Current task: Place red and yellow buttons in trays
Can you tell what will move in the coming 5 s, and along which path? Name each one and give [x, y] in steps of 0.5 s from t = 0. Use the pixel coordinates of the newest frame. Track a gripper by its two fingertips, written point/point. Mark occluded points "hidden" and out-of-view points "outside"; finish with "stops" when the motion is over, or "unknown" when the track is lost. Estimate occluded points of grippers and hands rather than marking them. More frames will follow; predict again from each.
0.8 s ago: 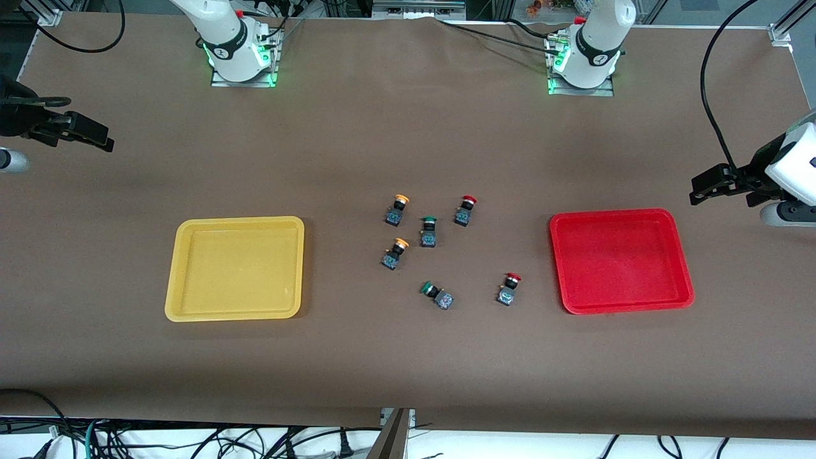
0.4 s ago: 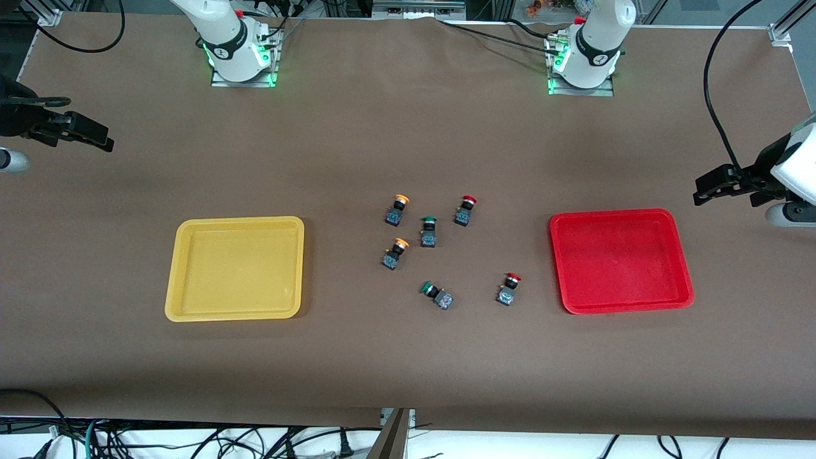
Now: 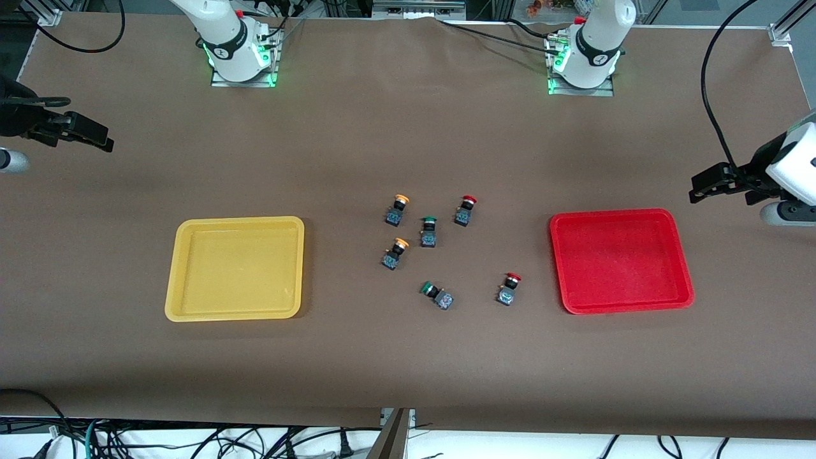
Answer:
yellow push button: [396, 210] [396, 210] [396, 210] [396, 210] [396, 210] [396, 210] hidden hidden hidden [228, 250] [217, 254]
red push button: [509, 289] [509, 289] [509, 289] hidden hidden hidden hidden hidden hidden [637, 254] [637, 254]
robot's left gripper: [692, 197]/[743, 199] [631, 204]/[679, 210] [547, 261]/[589, 268] [496, 289]/[533, 296] [482, 288]/[515, 297] [483, 288]/[515, 297] [492, 293]/[508, 297] [519, 290]/[536, 293] [600, 284]/[618, 290] [618, 258]/[634, 264] [625, 255]/[650, 265]
robot's right gripper: [59, 142]/[109, 147] [65, 151]/[115, 155] [105, 185]/[151, 187] [181, 223]/[221, 229] [285, 221]/[321, 232] [351, 218]/[383, 230] [369, 218]/[400, 229] [381, 218]/[404, 227] [368, 229]/[382, 233] [238, 263]/[253, 266] [197, 266]/[211, 268]

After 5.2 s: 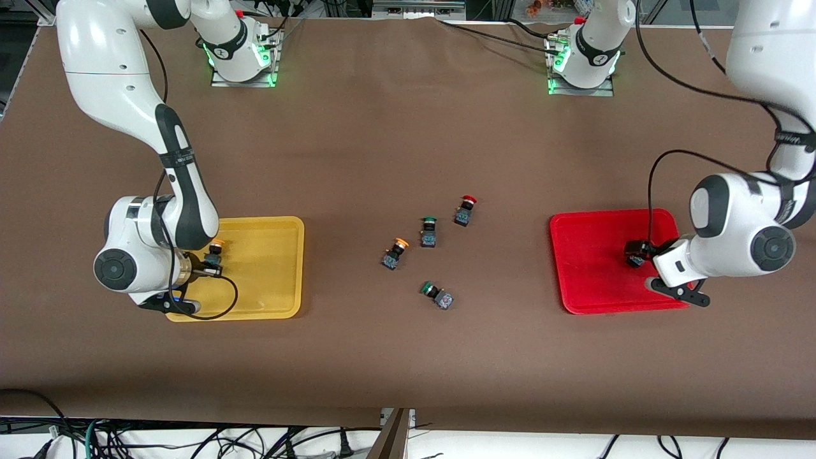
yellow push button: [394, 254] [394, 254] [394, 254] [394, 254] [365, 258] [318, 265] [272, 272] [269, 265] stops
red push button: [465, 210] [465, 210] hidden hidden hidden hidden hidden hidden hidden [599, 264] [599, 264]
robot's left gripper: [627, 253]/[659, 265] [561, 230]/[598, 238] [475, 221]/[510, 228] [455, 217]/[488, 224] [451, 210]/[482, 217] [458, 213]/[472, 216] [499, 219]/[514, 222] [602, 240]/[616, 247] [588, 263]/[604, 273] [603, 239]/[645, 259] [649, 172]/[708, 186]
robot's right gripper: [200, 266]/[215, 269] [228, 273]/[262, 280] [323, 258]/[354, 273] [368, 257]/[396, 273] [382, 257]/[402, 268] [352, 270]/[365, 276] [265, 281]/[280, 283] [262, 266]/[277, 268] [182, 258]/[222, 260] [102, 206]/[149, 207] [51, 150]/[104, 151]

